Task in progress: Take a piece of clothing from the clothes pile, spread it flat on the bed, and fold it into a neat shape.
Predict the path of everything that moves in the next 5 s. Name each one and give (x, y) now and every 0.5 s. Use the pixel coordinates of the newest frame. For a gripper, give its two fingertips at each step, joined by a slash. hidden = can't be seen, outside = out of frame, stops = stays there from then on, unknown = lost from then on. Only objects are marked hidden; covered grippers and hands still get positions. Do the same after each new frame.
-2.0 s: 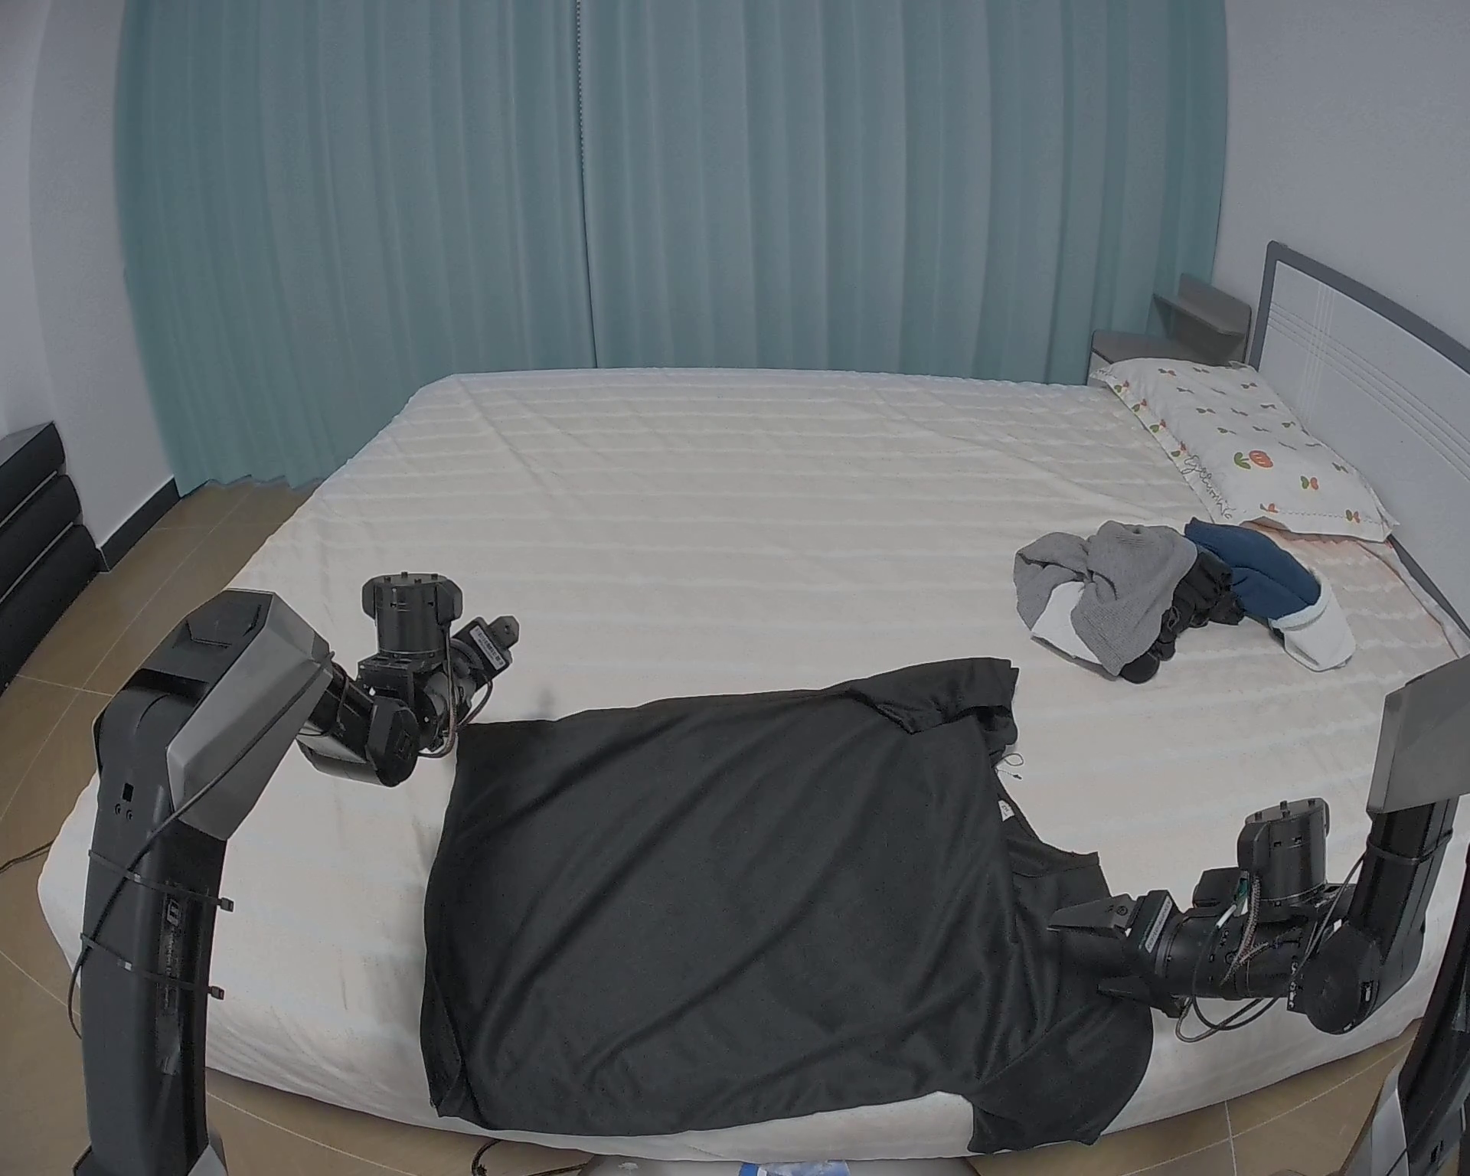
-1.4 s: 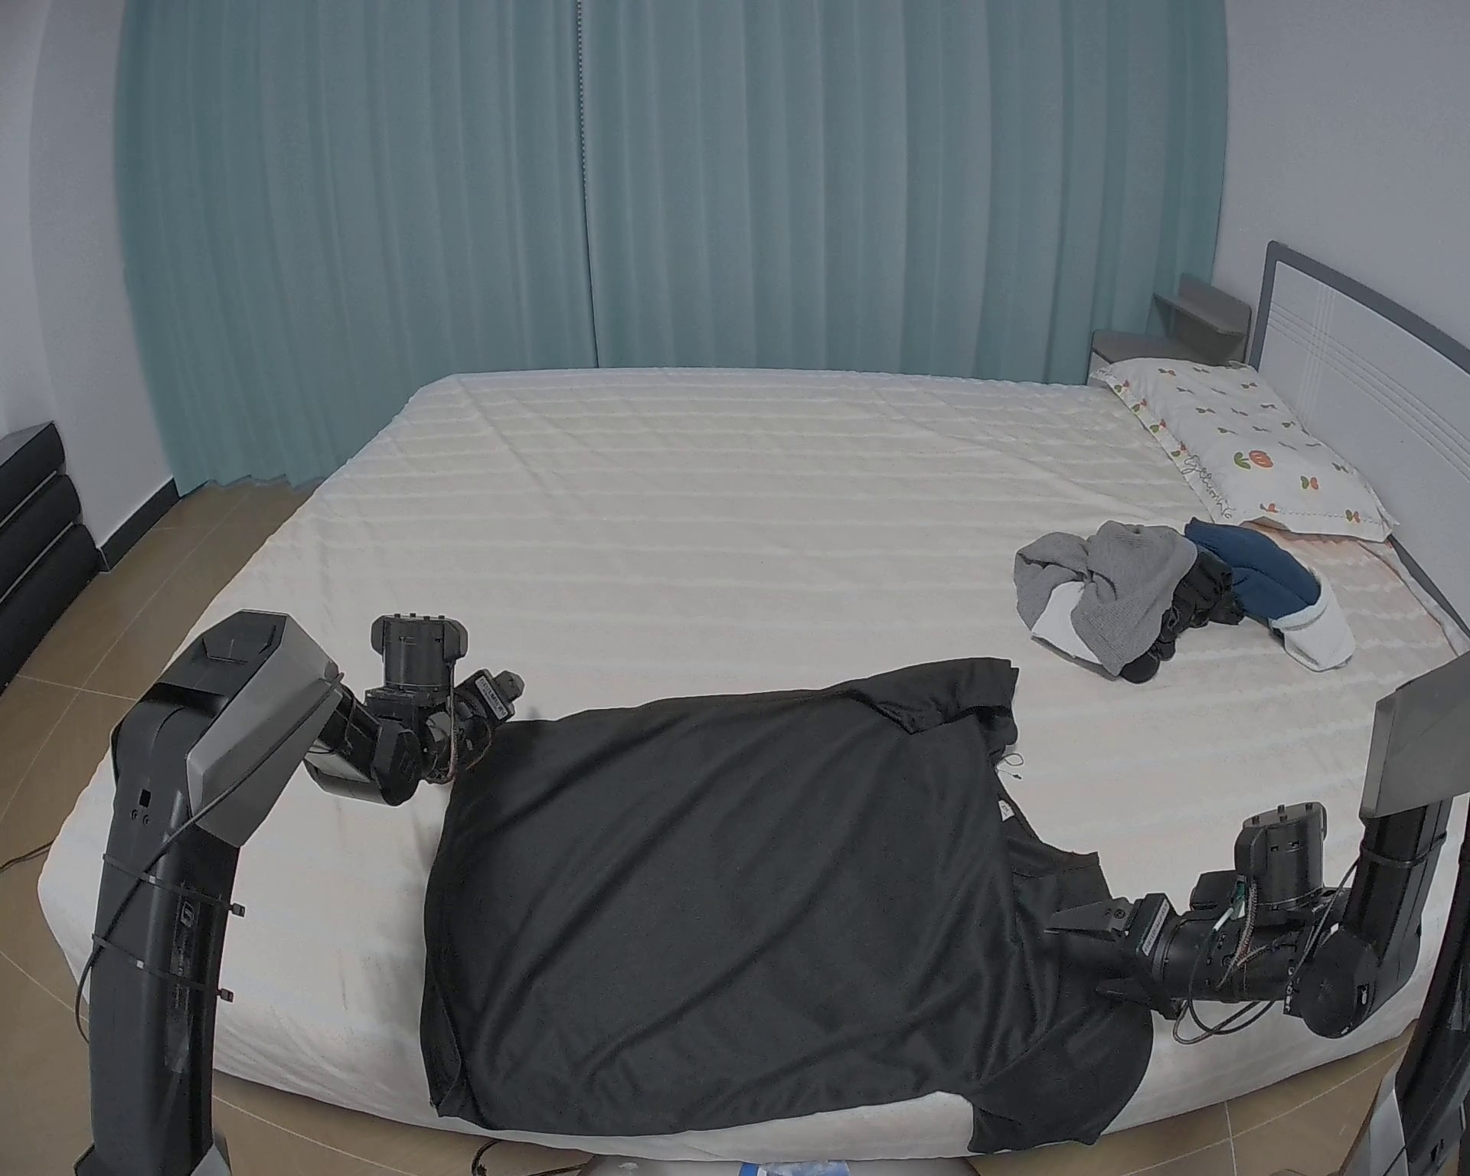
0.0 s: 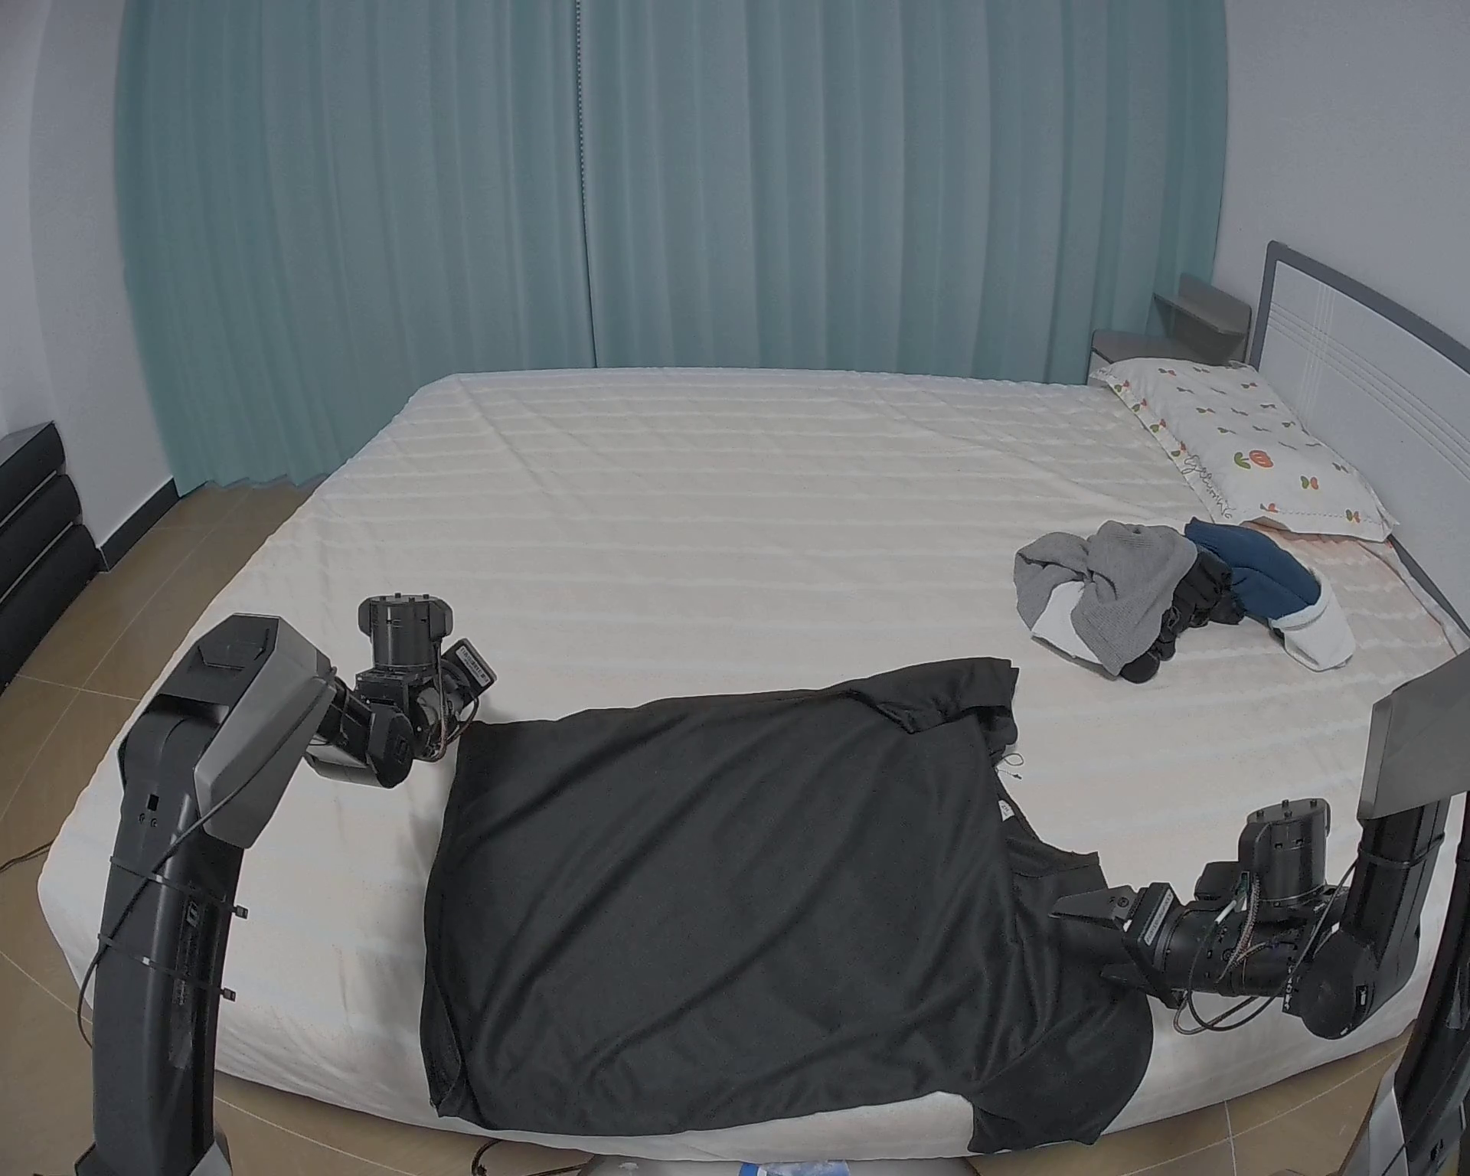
black T-shirt: (758, 916) (758, 916) (758, 915) (756, 909) (755, 897) (748, 885) stops
robot's left gripper: (454, 685)/(470, 671) (445, 732)/(508, 680) (450, 745)/(515, 699) (476, 714)/(480, 711) (461, 651)/(465, 648) (451, 631)/(454, 628) (427, 676)/(479, 629) (405, 729)/(464, 671) (389, 844)/(455, 787) (393, 981)/(472, 940) (408, 1000)/(446, 984)
robot's right gripper: (1060, 899)/(1107, 960) (1056, 903)/(1104, 963) (1055, 904)/(1104, 964) (1057, 900)/(1104, 960) (1061, 894)/(1106, 958) (1073, 872)/(1114, 939) stops

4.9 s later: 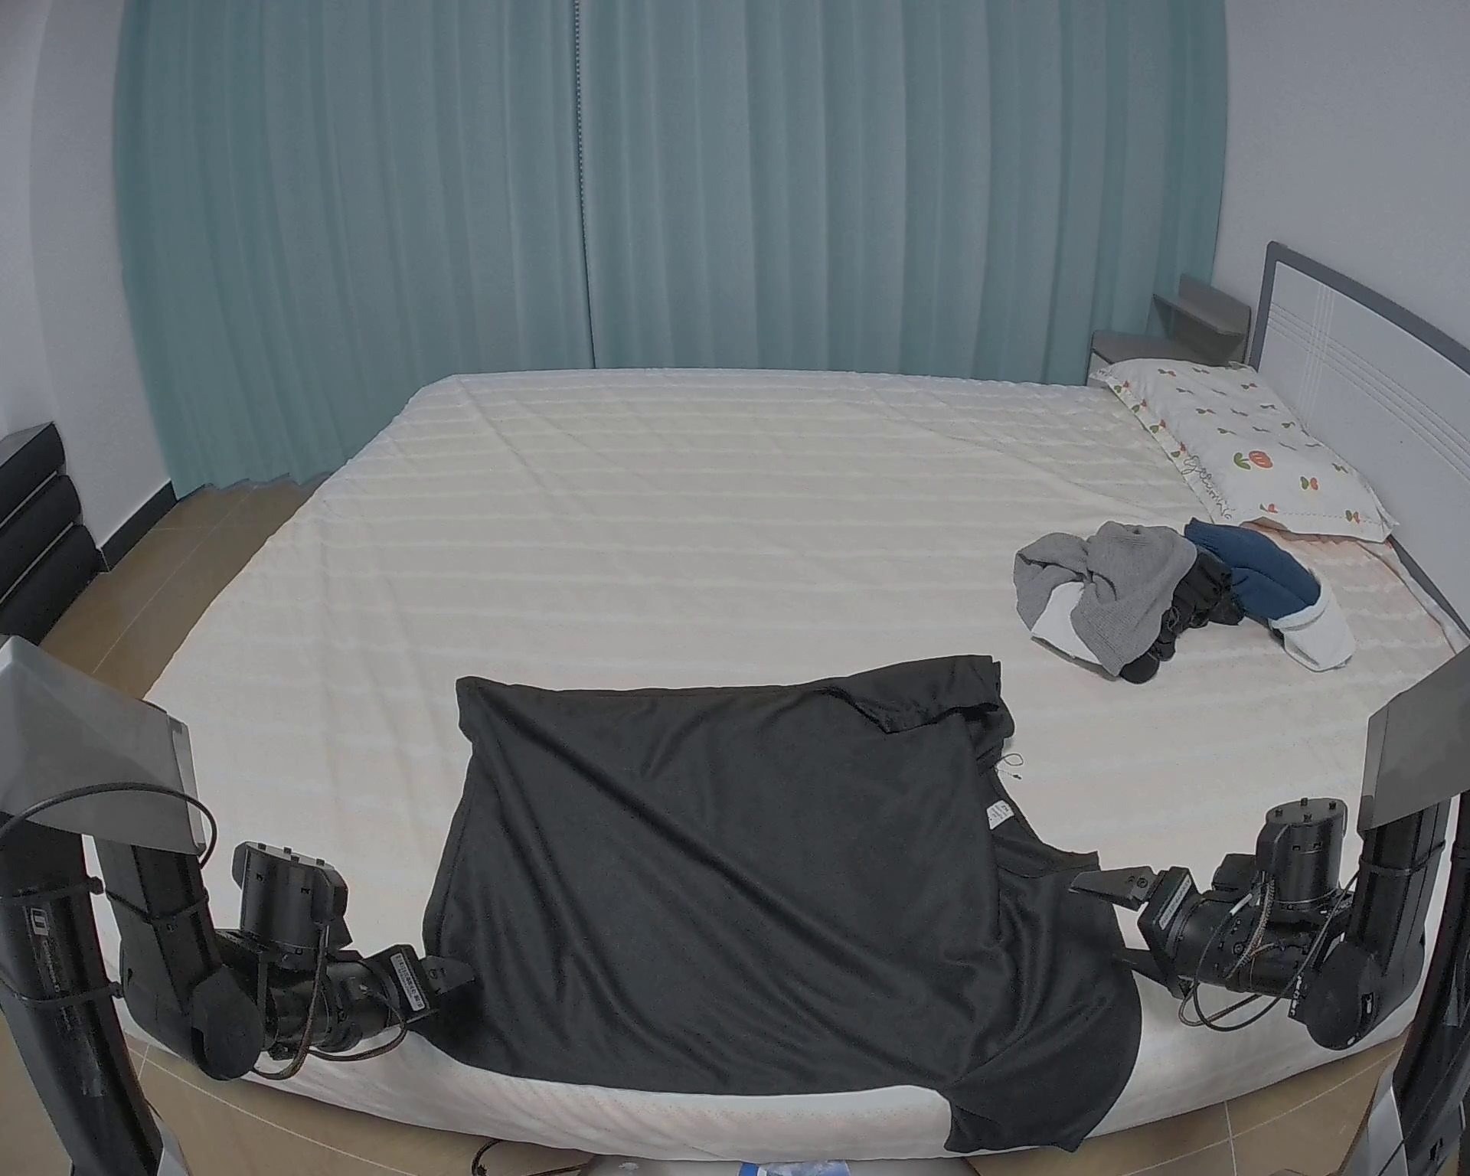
black T-shirt: (746, 887) (739, 887) (732, 892) (730, 895) (733, 902) (736, 908) (737, 910) (742, 917) (755, 935) stops
robot's left gripper: (396, 1003)/(465, 975) (388, 1008)/(394, 1007) (357, 1028)/(363, 1028) (355, 1037)/(360, 1037) (347, 1062)/(352, 1061) (312, 1061)/(396, 1047) (309, 1034)/(399, 1002) (320, 1035)/(402, 993) (330, 995)/(408, 943) (358, 856)/(429, 787) (414, 765)/(480, 698)
robot's right gripper: (1080, 872)/(1119, 940) (1085, 875)/(1123, 943) (1086, 886)/(1132, 948) (1086, 938)/(1097, 946) (1108, 986)/(1112, 988) (1073, 976)/(1135, 1003) (1112, 898)/(1173, 946) (1113, 876)/(1168, 929) (1109, 874)/(1160, 931) (1102, 868)/(1142, 936) (1099, 867)/(1133, 939)

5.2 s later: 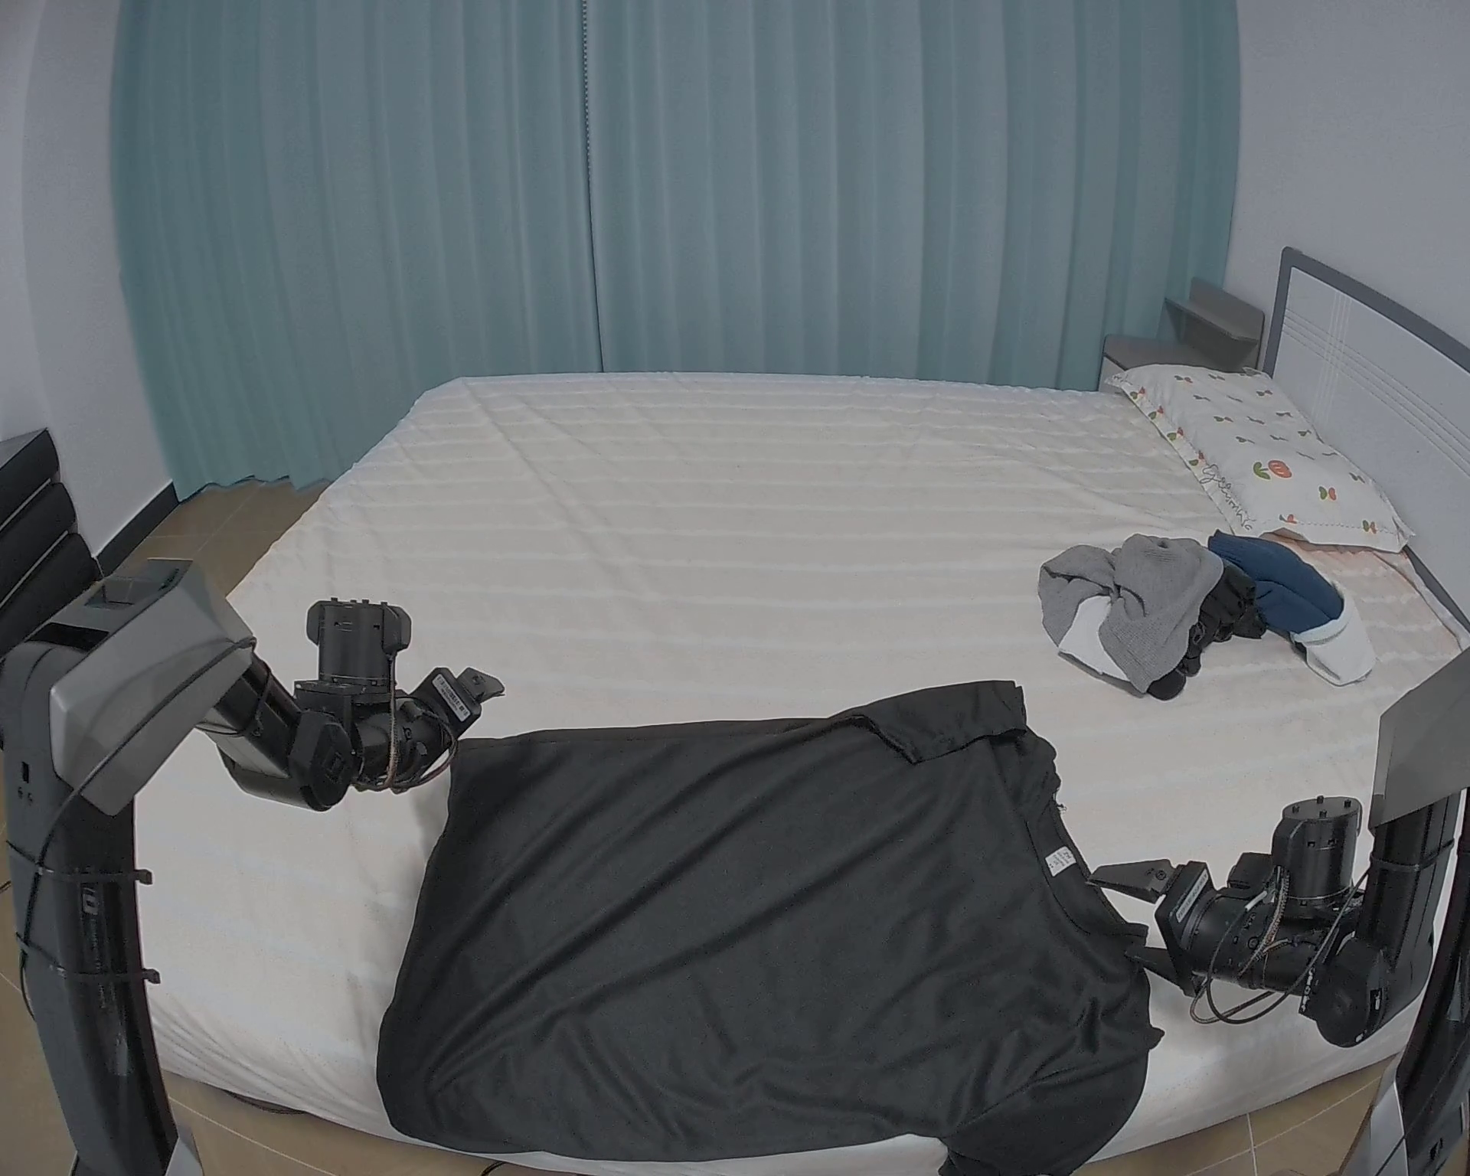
black T-shirt: (760, 942) (760, 942) (760, 939) (758, 932) (756, 925) (756, 923) (756, 920) (756, 916) stops
robot's left gripper: (433, 756)/(497, 692) (442, 772)/(503, 714) (461, 721)/(465, 718) (446, 683)/(449, 679) (432, 665)/(435, 661) (431, 670)/(434, 666) (429, 676)/(432, 672) (428, 679)/(430, 675) (427, 677)/(430, 673) (427, 679)/(430, 675) (418, 669)/(421, 666)
robot's right gripper: (1098, 867)/(1132, 939) (1093, 871)/(1127, 943) (1078, 818)/(1115, 888) (992, 693)/(1042, 768) (934, 659)/(994, 728) (915, 652)/(975, 718) (901, 574)/(956, 630) (951, 590)/(1011, 634) (971, 639)/(1029, 683) (976, 668)/(1010, 692) (1007, 634)/(1010, 636)

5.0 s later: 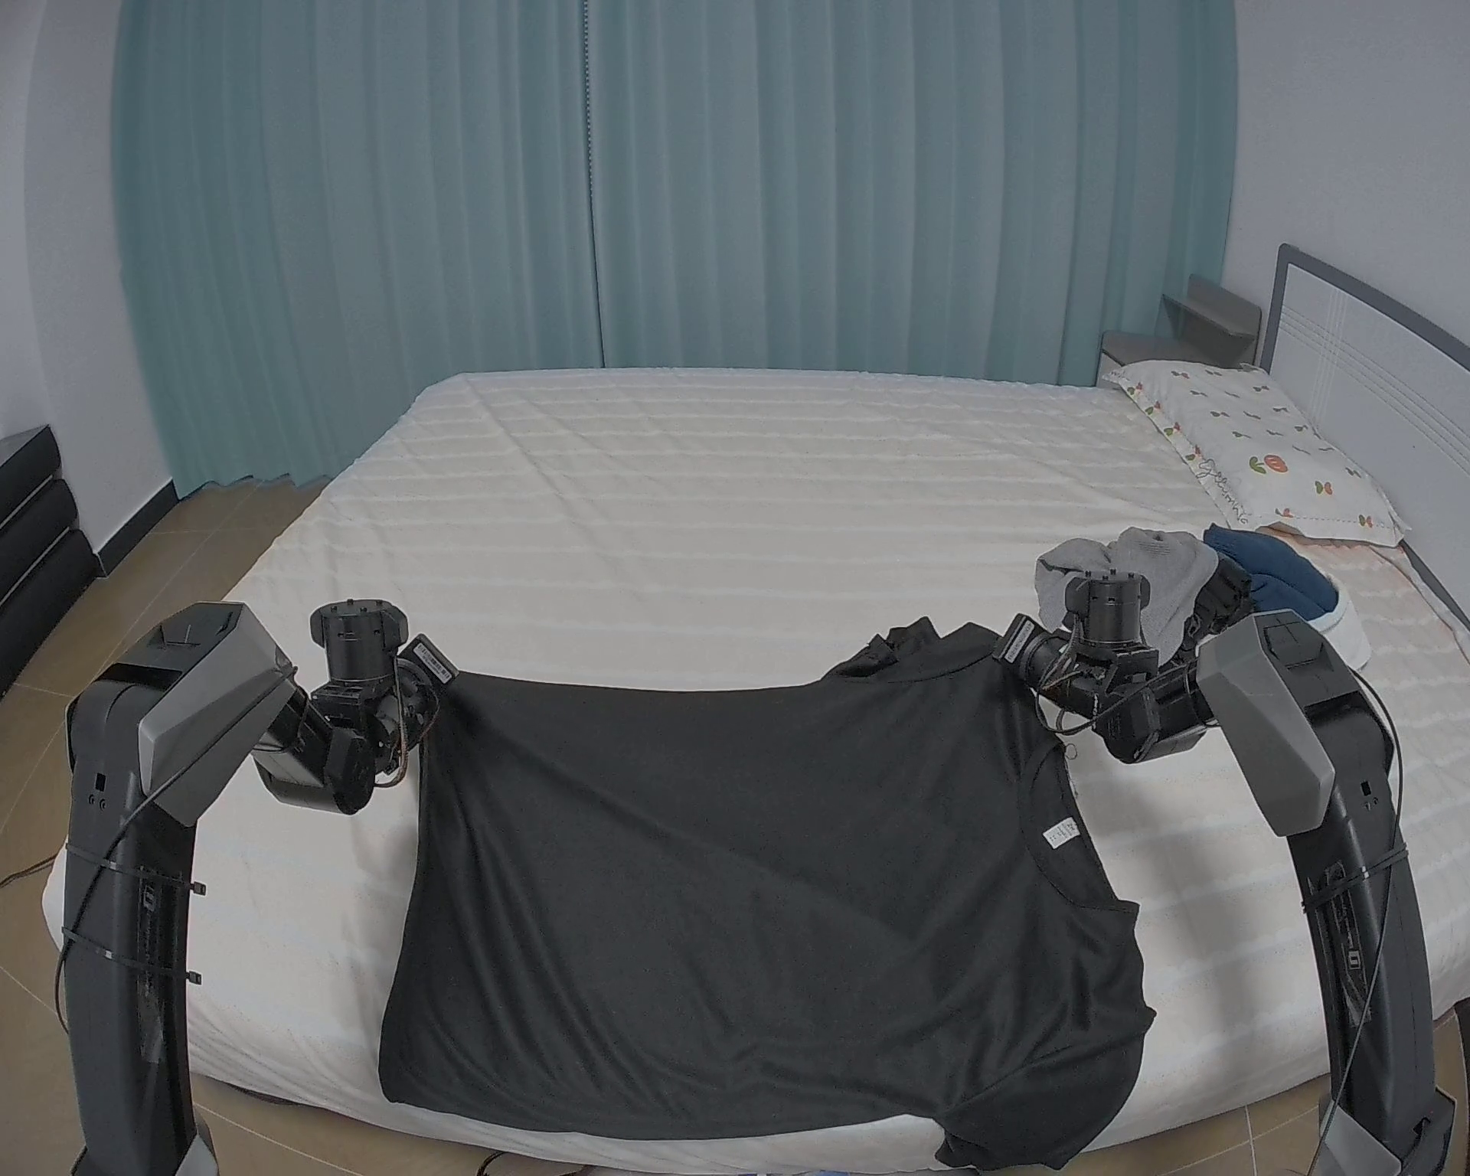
black T-shirt: (756, 905) (751, 852) (751, 868) (753, 874) (753, 875) (752, 855) (749, 818) stops
robot's left gripper: (418, 669)/(421, 666) (409, 619)/(413, 616) (425, 650)/(429, 647) (407, 702)/(470, 649) (386, 717)/(451, 661) (372, 809)/(441, 749) (365, 941)/(433, 882) (375, 972)/(443, 916) (410, 958)/(414, 955) (388, 977)/(393, 975) (386, 982)/(391, 979)
robot's right gripper: (1007, 634)/(1010, 636) (1026, 579)/(1028, 581) (1013, 617)/(1016, 619) (989, 601)/(1046, 647) (1021, 652)/(1082, 703) (1066, 736)/(1123, 792) (1095, 830)/(1136, 898) (1096, 839)/(1136, 907) (1097, 839)/(1137, 907) (1095, 864)/(1142, 925) (1079, 910)/(1135, 959)

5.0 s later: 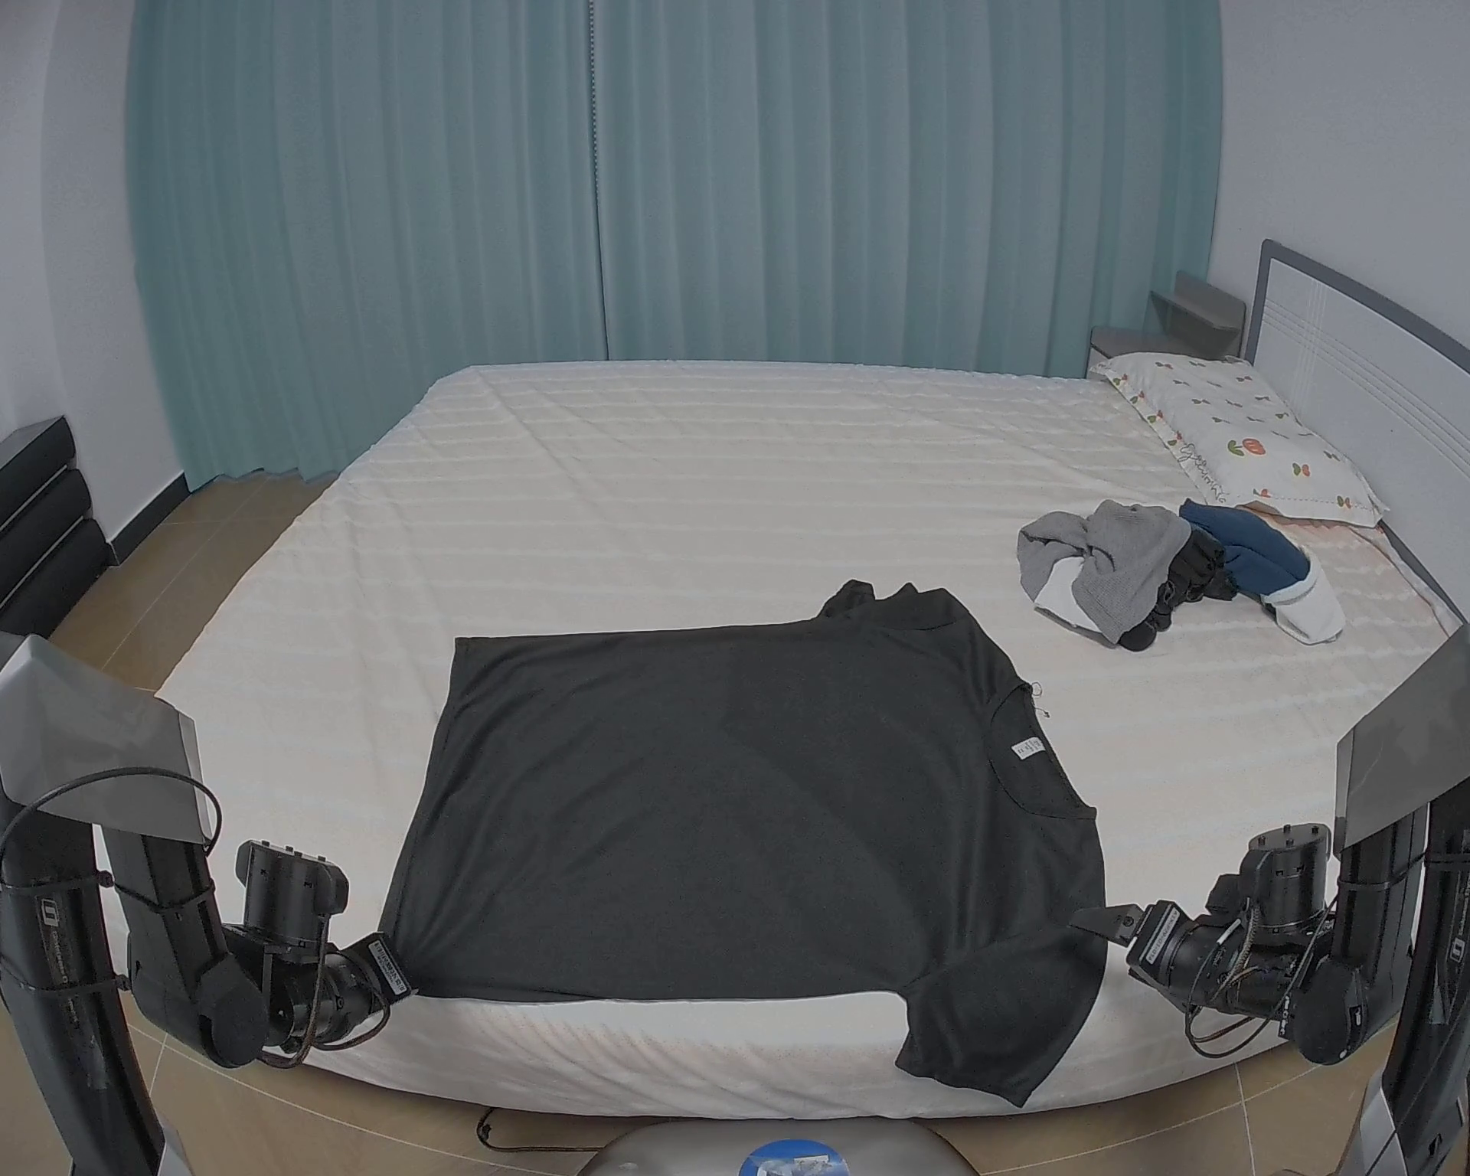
robot's right gripper: (1079, 910)/(1135, 959) (1069, 870)/(1123, 920) (1069, 857)/(1115, 894) (1101, 846)/(1104, 848) (1079, 809)/(1112, 833) (1074, 863)/(1128, 891) (1059, 935)/(1114, 948) (1028, 932)/(1085, 942) (1092, 945)/(1095, 946) (1108, 978)/(1112, 979) (1114, 1022)/(1117, 1022)

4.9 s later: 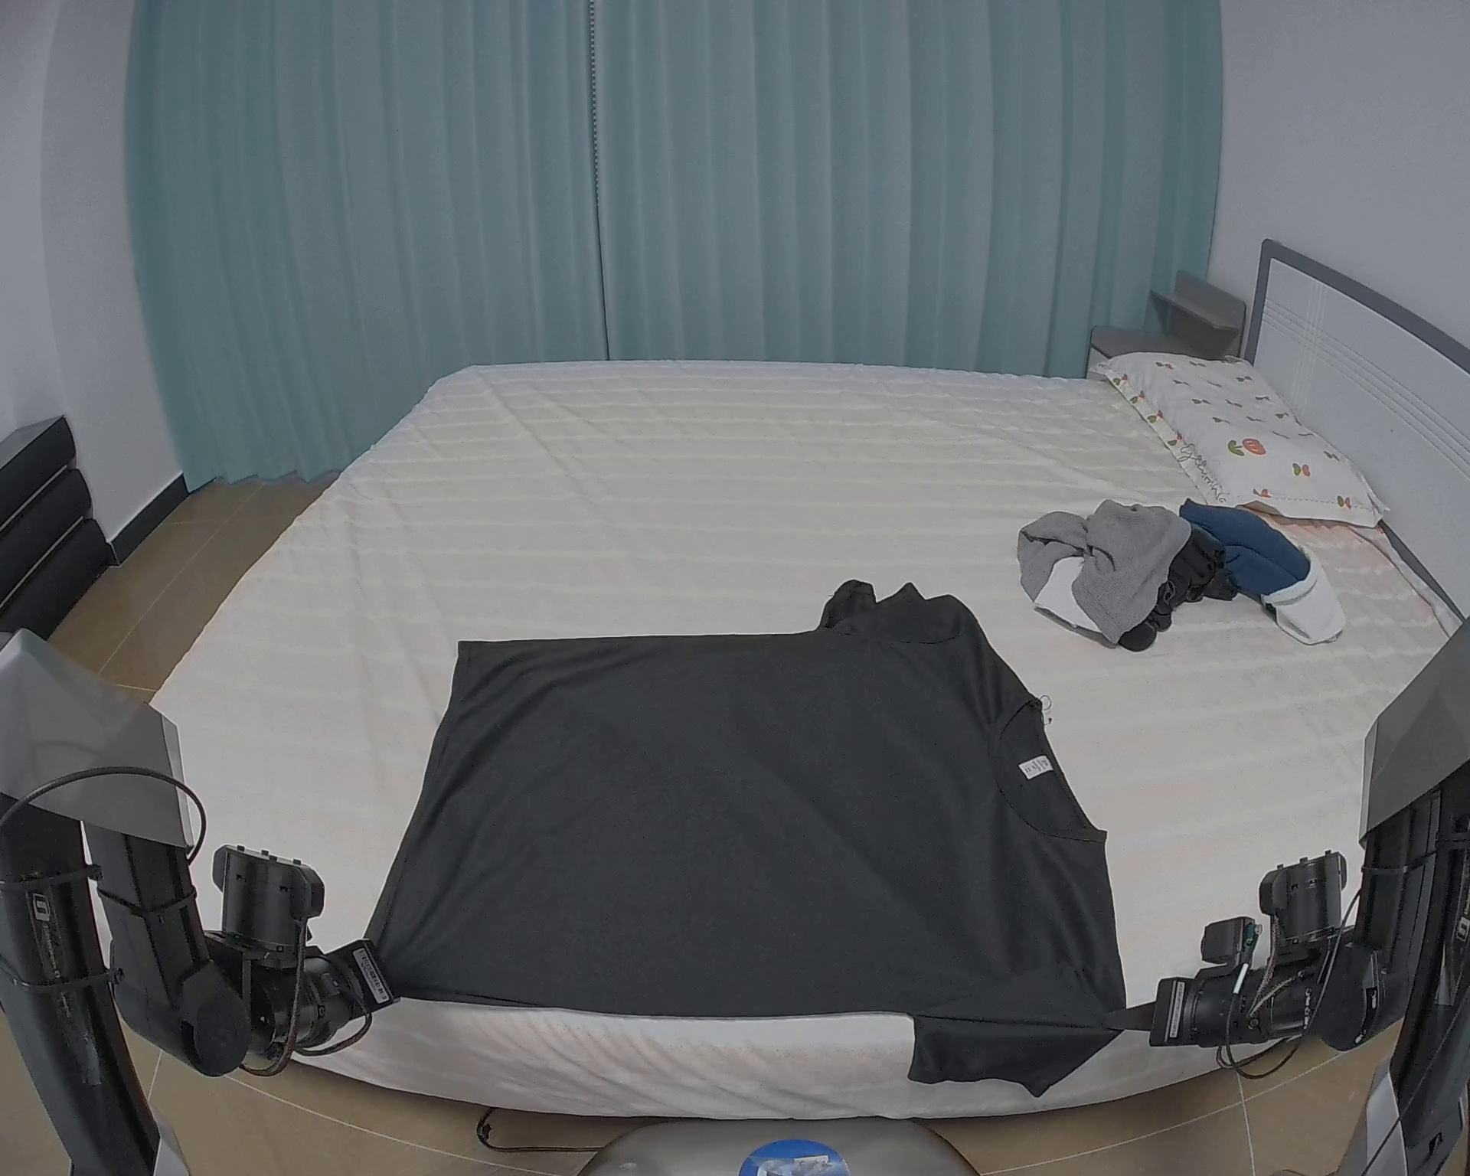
black T-shirt: (749, 825) (753, 850) (756, 864) (756, 888) (756, 902) (756, 876) (756, 851) (755, 845) stops
robot's left gripper: (367, 983)/(372, 981) (352, 1008)/(357, 1007) (349, 1029)/(354, 1029) (343, 1071)/(348, 1071) (335, 1075)/(341, 1076) (331, 975)/(336, 975) (333, 924)/(338, 923) (338, 885)/(343, 884) (338, 873)/(343, 872) (351, 855)/(356, 853) (362, 859)/(367, 858)
robot's right gripper: (1112, 1013)/(1115, 1014) (1125, 1038)/(1129, 1038) (1133, 1053)/(1137, 1053) (1146, 1067)/(1150, 1067) (1155, 1071)/(1158, 1070) (1158, 982)/(1161, 982) (1162, 918)/(1166, 918) (1153, 894)/(1157, 894) (1152, 892)/(1155, 892) (1125, 873)/(1129, 874) (1127, 859)/(1131, 859)

